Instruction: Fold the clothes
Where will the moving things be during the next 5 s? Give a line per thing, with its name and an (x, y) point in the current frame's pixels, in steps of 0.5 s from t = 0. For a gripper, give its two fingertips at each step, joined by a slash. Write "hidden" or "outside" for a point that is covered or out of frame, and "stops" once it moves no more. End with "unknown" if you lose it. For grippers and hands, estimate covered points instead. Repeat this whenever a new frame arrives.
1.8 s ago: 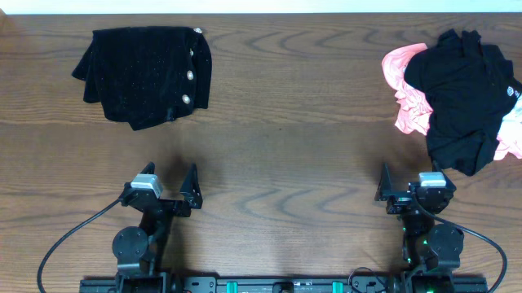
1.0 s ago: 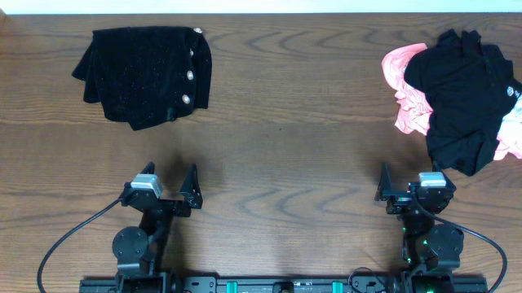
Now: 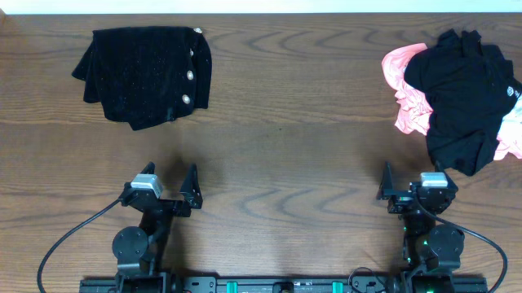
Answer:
black polo shirt with white logo: (463, 104) (463, 104) (463, 104) (463, 104) (463, 104) (463, 104) (463, 104) (464, 104) (471, 91) (434, 66) (384, 76)
robot's left gripper: (155, 164)/(194, 165) (152, 159)/(192, 162) (157, 157)/(196, 159) (168, 120)/(207, 118) (230, 99)/(267, 111) (251, 105)/(286, 120) (247, 106)/(282, 120) (248, 107)/(283, 121) (252, 98)/(286, 110) (247, 87)/(282, 93) (236, 95)/(266, 109)
robot's right gripper: (389, 162)/(436, 163) (390, 157)/(439, 156) (385, 152)/(434, 147) (376, 94)/(422, 87) (370, 60)/(411, 56) (463, 56)/(504, 71) (459, 70)/(495, 82) (474, 80)/(474, 80) (507, 41)/(507, 41) outside (378, 23)/(378, 23)

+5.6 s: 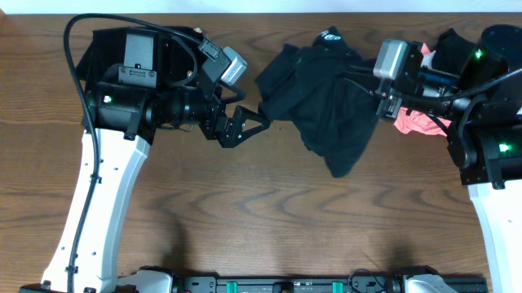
black polo shirt with white logo: (323, 98) (323, 99) (317, 109) (302, 131) (285, 116) (275, 104) (263, 99) (261, 99) (261, 100) (263, 102) (269, 109)
robot's left gripper: (246, 96)/(268, 124) (257, 99)/(271, 134) (294, 122)/(297, 143) (280, 92)/(280, 93) (266, 48)/(267, 49) (243, 20)/(244, 20) (226, 10)/(227, 10) (224, 12)/(225, 11) (224, 21)/(225, 20) (207, 46)/(208, 46) (196, 88)/(202, 87)
robot's right gripper: (336, 68)/(336, 68) (335, 70)/(335, 70) (334, 72)/(334, 72) (338, 77)/(344, 57) (348, 84)/(361, 71) (298, 89)/(312, 78) (238, 83)/(254, 76) (220, 77)/(238, 72) (231, 75)/(231, 75) (279, 55)/(279, 55) (305, 53)/(305, 53)

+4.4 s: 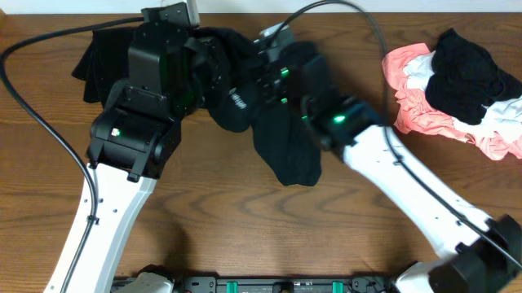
black polo shirt with white logo: (263, 101) (264, 106) (290, 123) (303, 117) (316, 112) (319, 110) (319, 110) (320, 110) (326, 94) (322, 83) (311, 127)
robot's left gripper: (214, 43)/(215, 43) (198, 76)/(203, 75) (206, 111)/(220, 110) (227, 127)/(239, 131) (259, 126)/(273, 137) (261, 119)/(276, 134) (262, 113)/(278, 128) (272, 115)/(273, 116) (257, 65)/(258, 66) (193, 40)/(195, 40) (140, 76)/(141, 76)
robot's right gripper: (265, 63)/(265, 63) (303, 52)/(303, 52) (319, 50)/(319, 50) (347, 41)/(347, 41) (364, 36)/(364, 36) (363, 37)/(363, 37) (371, 35)/(371, 35) (374, 35)/(374, 35) (386, 31)/(386, 31) (449, 14)/(449, 14) (500, 65)/(500, 65)

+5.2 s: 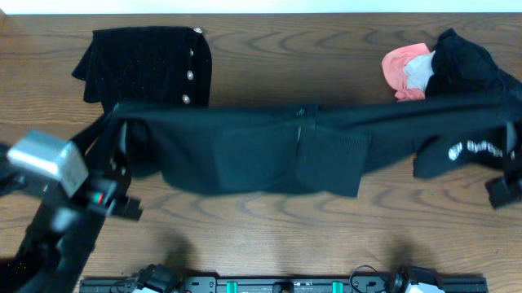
black polo shirt with white logo: (306, 145) (303, 176) (316, 127) (308, 118) (306, 121) stops
robot's left gripper: (124, 107)/(126, 108) (143, 108)/(144, 109) (202, 48)/(204, 48) (226, 24)/(227, 24) (229, 27)/(240, 28) (199, 49)/(235, 53) (199, 131)/(234, 133) (209, 181)/(239, 183) (217, 188)/(243, 189) (242, 186)/(264, 189) (233, 188)/(253, 191)
robot's right gripper: (509, 95)/(509, 95) (497, 96)/(497, 96) (440, 42)/(440, 42) (384, 30)/(384, 30) (365, 32)/(368, 32) (355, 46)/(387, 43) (359, 99)/(392, 100) (362, 136)/(386, 138) (362, 153)/(385, 153) (356, 162)/(375, 160) (362, 161)/(381, 159)

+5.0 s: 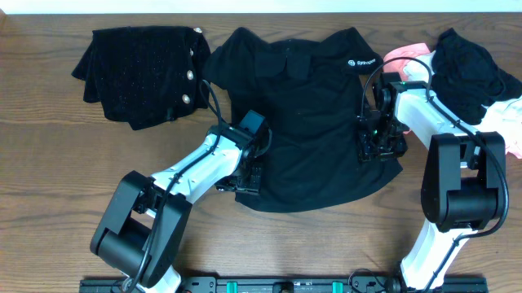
black polo shirt with white logo: (303, 121) (303, 121) (303, 121) (303, 112) (325, 105) (355, 108) (372, 106) (363, 89) (314, 58) (316, 63) (325, 66)
robot's left gripper: (233, 188)/(253, 191) (233, 188)/(249, 190) (246, 192)/(247, 192) (235, 168)/(236, 168) (202, 98)/(203, 98) (152, 55)/(153, 55) (225, 91)/(226, 92) (247, 96)/(248, 96) (233, 93)/(234, 93) (234, 98)/(235, 98) (278, 116)/(279, 116)
robot's right gripper: (362, 161)/(381, 159) (363, 162)/(381, 160) (368, 163)/(377, 162) (370, 153)/(370, 153) (405, 74)/(405, 74) (433, 33)/(433, 33) (434, 34)/(434, 34) outside outside outside outside

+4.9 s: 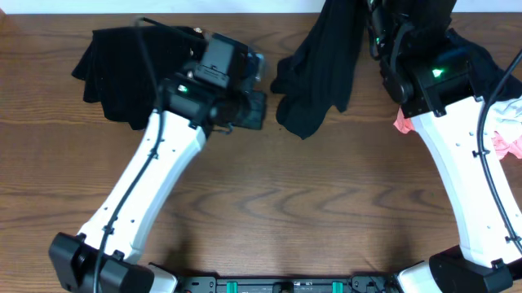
black polo shirt with white logo: (324, 67) (329, 65) (329, 65) (330, 65) (336, 66) (343, 71) (336, 70) (310, 98) (276, 147) (262, 147) (273, 142)
robot's left gripper: (263, 113)/(263, 113) (329, 115)/(339, 122) (337, 102)/(353, 111) (330, 94)/(344, 99) (301, 84)/(302, 84) (266, 67)/(267, 67) (256, 74)/(260, 75) (202, 62)/(205, 62) (186, 69)/(189, 69) stops
robot's right gripper: outside outside outside outside outside outside outside (369, 1)/(369, 1) (294, 63)/(294, 63) (276, 63)/(276, 63) (333, 54)/(333, 54)

